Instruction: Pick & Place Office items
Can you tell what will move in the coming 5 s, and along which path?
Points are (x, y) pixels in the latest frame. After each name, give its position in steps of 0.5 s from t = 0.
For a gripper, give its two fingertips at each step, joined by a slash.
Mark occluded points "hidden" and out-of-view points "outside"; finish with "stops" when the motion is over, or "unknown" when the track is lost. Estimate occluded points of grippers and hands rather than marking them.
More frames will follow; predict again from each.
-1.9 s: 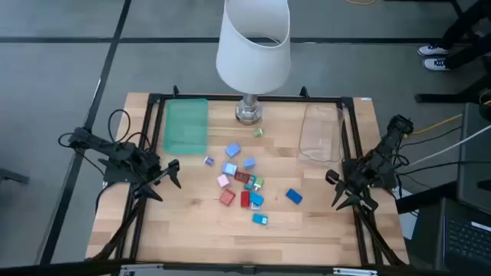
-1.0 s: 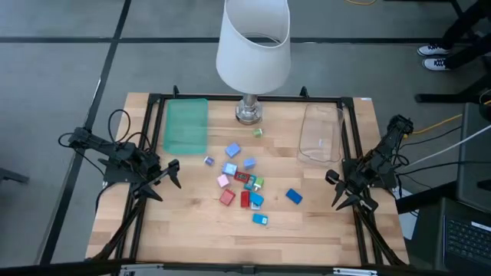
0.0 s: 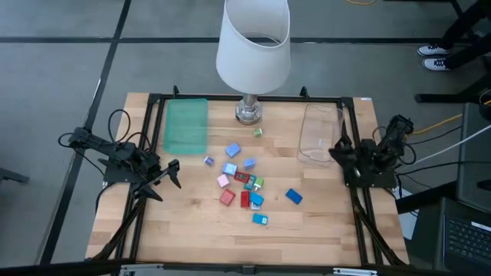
robot's left gripper: (181, 189)/(163, 201) (182, 187)/(166, 201) (192, 157)/(187, 175) (189, 148)/(184, 164) (186, 134)/(184, 145) (181, 126)/(181, 130) (183, 128)/(180, 129) (182, 129)/(179, 131) (164, 133)/(164, 134) (236, 140)/(238, 144) (264, 132)/(265, 139)
robot's right gripper: (330, 153)/(329, 150) (328, 140)/(327, 139) (328, 138)/(327, 138) (325, 139)/(323, 139) (323, 141)/(321, 140) (322, 141)/(321, 141) (322, 140)/(321, 140) (323, 140)/(321, 140) (330, 131)/(328, 129) (306, 136)/(305, 133) (288, 136)/(289, 132)

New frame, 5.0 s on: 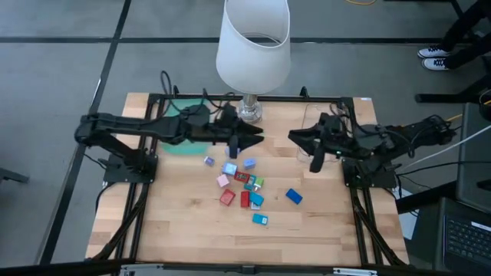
dark blue eraser: (294, 196) (294, 196) hidden hidden (294, 196) (296, 198) hidden (292, 208) hidden hidden hidden
robot's left gripper: (264, 132)/(265, 139) (242, 140)/(245, 149) (204, 143)/(208, 152) (206, 152)/(211, 161) (206, 154)/(210, 162) (205, 155)/(210, 163) (205, 156)/(210, 163) (206, 155)/(210, 163) (206, 155)/(210, 164) (206, 158)/(210, 167) (205, 159)/(209, 168)
robot's right gripper: (288, 136)/(289, 132) (275, 176)/(277, 173) (293, 213)/(299, 206) (289, 208)/(295, 196) (288, 200)/(293, 188) (295, 198)/(300, 187) (290, 206)/(295, 195) (281, 203)/(289, 193) (287, 216)/(298, 209) stops

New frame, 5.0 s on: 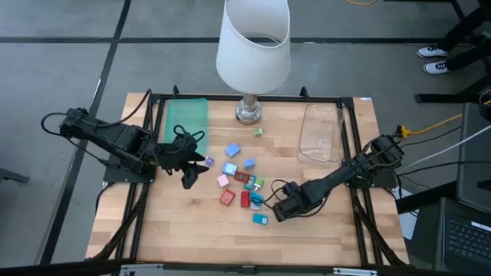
dark blue eraser: hidden hidden (277, 156) (328, 126) hidden hidden hidden (314, 143) hidden hidden hidden
robot's left gripper: (205, 159)/(209, 168) (206, 147)/(211, 155) (209, 148)/(213, 153) (211, 140)/(214, 145) (210, 138)/(214, 142) (211, 137)/(215, 142) (211, 136)/(215, 140) (215, 136)/(218, 140) (225, 138)/(230, 142) (208, 182)/(211, 187) (200, 189)/(202, 194)
robot's right gripper: (288, 213)/(299, 209) (283, 205)/(289, 202) (273, 154)/(279, 153) (324, 130)/(331, 128) (320, 129)/(335, 125) (319, 129)/(335, 125) (313, 130)/(327, 125) (290, 132)/(299, 126) (266, 155)/(270, 147) (254, 174)/(258, 165) (243, 182)/(249, 171)

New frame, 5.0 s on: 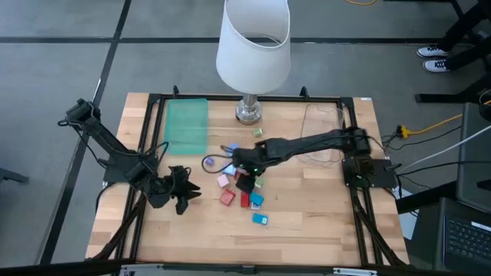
robot's left gripper: (200, 189)/(202, 194) (197, 184)/(198, 189) stops

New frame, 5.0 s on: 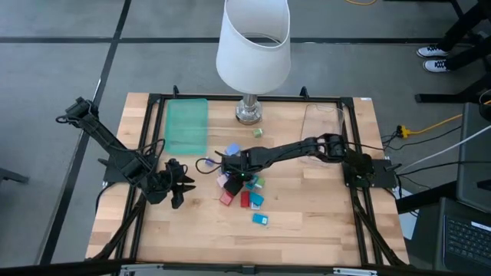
robot's left gripper: (195, 182)/(196, 187) (195, 182)/(196, 187) (195, 182)/(196, 186) (196, 176)/(198, 181) (197, 177)/(199, 182) (197, 177)/(199, 182) (197, 177)/(199, 181) (199, 166)/(201, 169) (204, 161)/(207, 164) (206, 163)/(208, 166) (206, 166)/(208, 170)
robot's right gripper: (237, 187)/(244, 179) (242, 180)/(248, 173) (242, 179)/(246, 174) (239, 170)/(243, 164) (272, 140)/(277, 135) (318, 135)/(325, 133) (317, 138)/(329, 135) (313, 140)/(324, 135) (281, 160)/(284, 155) (274, 207)/(277, 199) (263, 216)/(268, 208)

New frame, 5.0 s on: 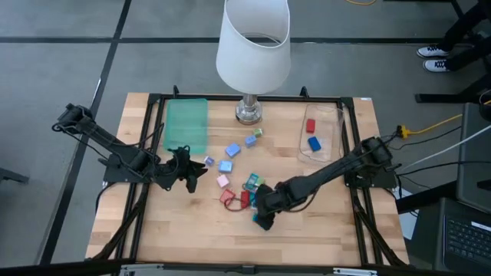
turquoise eraser: (260, 219) (259, 219) (255, 223) (251, 227) stops
robot's left gripper: (206, 166)/(208, 170) (206, 168)/(208, 172) (206, 168)/(208, 172) (207, 171)/(209, 175) (211, 173)/(213, 178) (213, 168)/(215, 173) (212, 179)/(214, 183) (220, 173)/(222, 176) (236, 176)/(240, 181) (249, 177)/(255, 182) (246, 179)/(253, 183)
robot's right gripper: (263, 216)/(268, 208) (264, 226)/(269, 218) (260, 226)/(264, 217) (259, 230)/(262, 222) (256, 224)/(260, 216) (252, 199)/(257, 191) (237, 187)/(243, 181) (231, 180)/(236, 175) (248, 159)/(253, 153) (259, 153)/(264, 146) (266, 153)/(270, 145)

